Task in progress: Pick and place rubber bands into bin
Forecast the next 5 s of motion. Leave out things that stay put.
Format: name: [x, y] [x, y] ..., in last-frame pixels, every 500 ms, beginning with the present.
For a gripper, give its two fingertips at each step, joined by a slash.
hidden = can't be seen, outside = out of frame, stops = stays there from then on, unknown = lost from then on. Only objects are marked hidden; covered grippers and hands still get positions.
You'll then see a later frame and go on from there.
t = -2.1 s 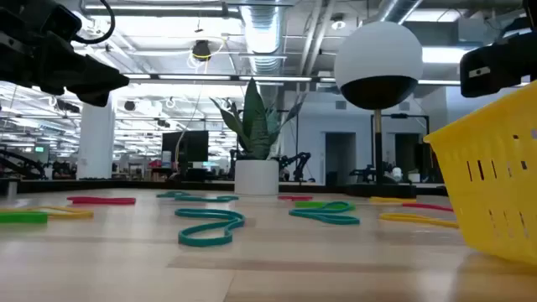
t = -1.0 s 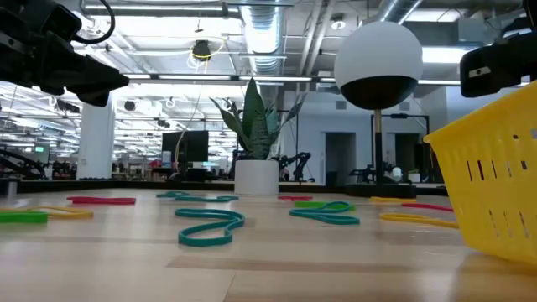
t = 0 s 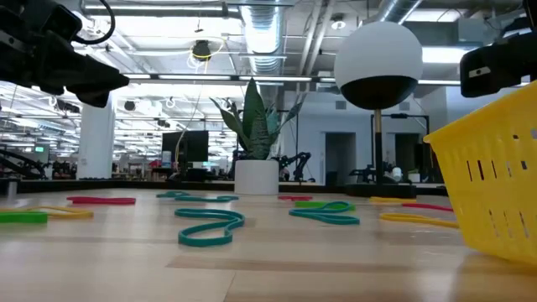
robot's left gripper: [127, 80]/[118, 75] [128, 78]/[119, 72] [127, 85]/[119, 80] [132, 58]/[125, 51] [157, 51]/[154, 45] [164, 66]/[162, 60] [164, 71]/[163, 66] [162, 81]/[162, 74] [166, 61]/[166, 52] [200, 54]/[200, 46] [210, 143]/[214, 141]
robot's right gripper: [508, 46]/[483, 54] [509, 46]/[484, 55] outside/[508, 82] outside outside outside outside outside [409, 25]/[405, 31] [370, 75]/[367, 78] [360, 116]/[358, 118]

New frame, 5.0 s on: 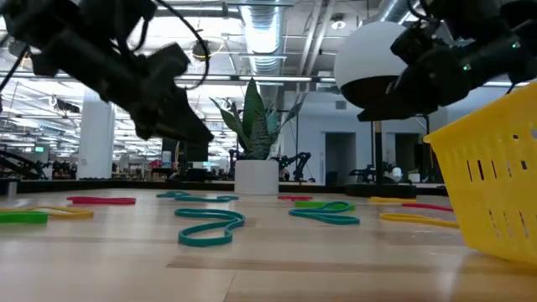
teal rubber band: [206, 199] [206, 199] [239, 148] [271, 97] [376, 46] [491, 66] [505, 157] [495, 210] [497, 233] stops
yellow plastic basket: [497, 172] [497, 172] [497, 172] [497, 172] [497, 172] [496, 172] [493, 171] [485, 159] [484, 181] stops
robot's left gripper: [210, 143]/[214, 141] [225, 196]/[229, 197] [219, 209]/[219, 210] [270, 129]/[270, 129] [403, 4]/[403, 4] outside outside [513, 147]/outside [501, 136]/[523, 131] outside [214, 68]/[218, 64]
robot's right gripper: [360, 116]/[358, 118] [350, 123]/[350, 124] [350, 124]/[350, 126] [359, 103]/[358, 108] [401, 100]/[397, 108] [404, 102]/[401, 110] [417, 94]/[413, 102] [416, 94]/[411, 102] [428, 91]/[421, 100] outside/[529, 163] outside

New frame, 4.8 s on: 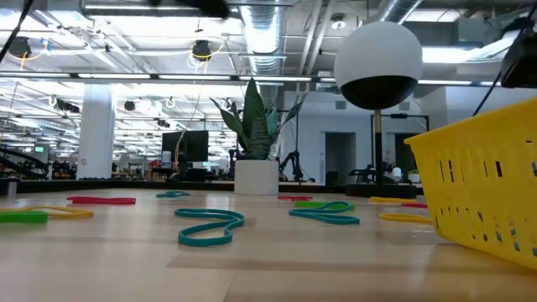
teal rubber band: [210, 226] [210, 226] [210, 226] [210, 226] [210, 226] [210, 226] [210, 226] [210, 226] [203, 226] [277, 105] [332, 3]
robot's left gripper: [226, 22]/[229, 18] [219, 85]/[222, 81] [234, 63]/[236, 59] [236, 60]/[239, 56] [239, 66]/[241, 62] [234, 78]/[236, 74] [237, 115]/[236, 111] [254, 191]/[249, 190] [223, 223]/[217, 225] [273, 161]/[273, 161] outside
robot's right gripper: outside outside outside [506, 66]/[506, 66] [535, 8]/[534, 9] outside/[514, 94] [452, 58]/[432, 74] [445, 74]/[428, 86] [454, 79]/[436, 90] [475, 88]/[457, 99] [492, 36]/[484, 43]

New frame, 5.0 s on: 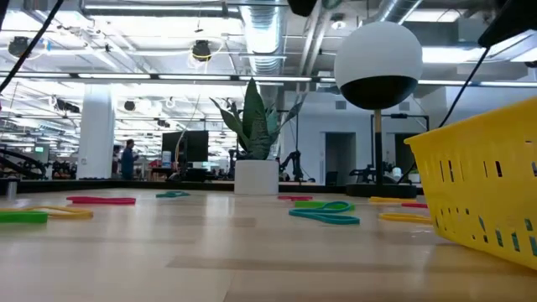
teal rubber band: [332, 3] [474, 70] [492, 159] [499, 218] [500, 230] stops
robot's left gripper: outside [526, 55]/[526, 55] outside [480, 109]/[490, 93] [272, 11]/[272, 5] [207, 54]/[207, 52] [224, 84]/[224, 81] stops
robot's right gripper: [492, 36]/[484, 43] [483, 57]/[477, 61] [474, 72]/[470, 74] [439, 94]/[436, 94] [433, 72]/[428, 72] [414, 71]/[407, 73] [353, 145]/[343, 147] [320, 196]/[304, 195] [311, 215]/[301, 212] [321, 224]/[311, 221] [325, 206]/[324, 206]

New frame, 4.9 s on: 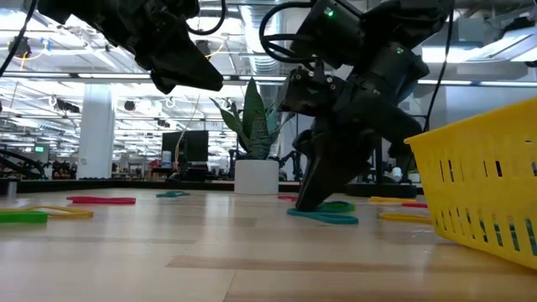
teal rubber band: [323, 213] hidden hidden hidden [510, 230] stops
teal rubber band: [173, 195] [173, 195] [173, 195] [173, 195] [173, 195] [173, 195] [173, 195] [174, 195] [175, 195] [175, 193] [281, 81]
robot's left gripper: [222, 86]/[222, 81] [222, 86]/[222, 81] [223, 86]/[223, 81] [219, 89]/[221, 83] [218, 90]/[220, 84] [207, 119]/[211, 116] [189, 152]/[195, 151] [188, 194]/[194, 194] [181, 199]/[187, 200] [189, 194]/[189, 194] [286, 77]/[286, 77]
robot's right gripper: [316, 215]/[316, 215] [399, 42]/[398, 42] outside outside outside outside [450, 48]/[438, 52] [405, 51]/[399, 53] [422, 32]/[416, 37] [415, 66]/[410, 71] [411, 73]/[407, 78]

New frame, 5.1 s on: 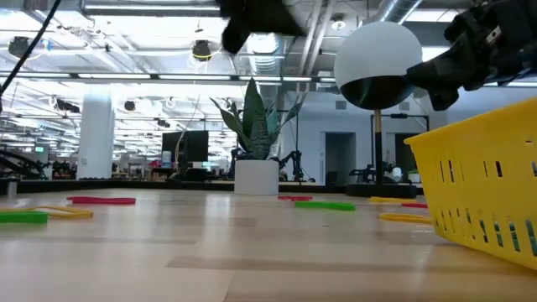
teal rubber band: [307, 53] [404, 75] [502, 96] [505, 162] [507, 189] stops
robot's left gripper: [307, 37]/[307, 37] outside outside outside [380, 44]/[392, 36] outside [158, 100]/[163, 102] [133, 162]/[136, 159] [91, 187]/[92, 187] [83, 200]/[84, 200] [98, 206]/[98, 206]
robot's right gripper: [407, 73]/[403, 78] [403, 66]/[400, 71] [406, 79]/[402, 84] [405, 74]/[402, 80] [403, 83]/[399, 88] [401, 65]/[397, 69] [389, 101]/[386, 103] [385, 114]/[382, 116] [381, 119]/[379, 121] [379, 112]/[377, 114] [376, 103]/[374, 106]

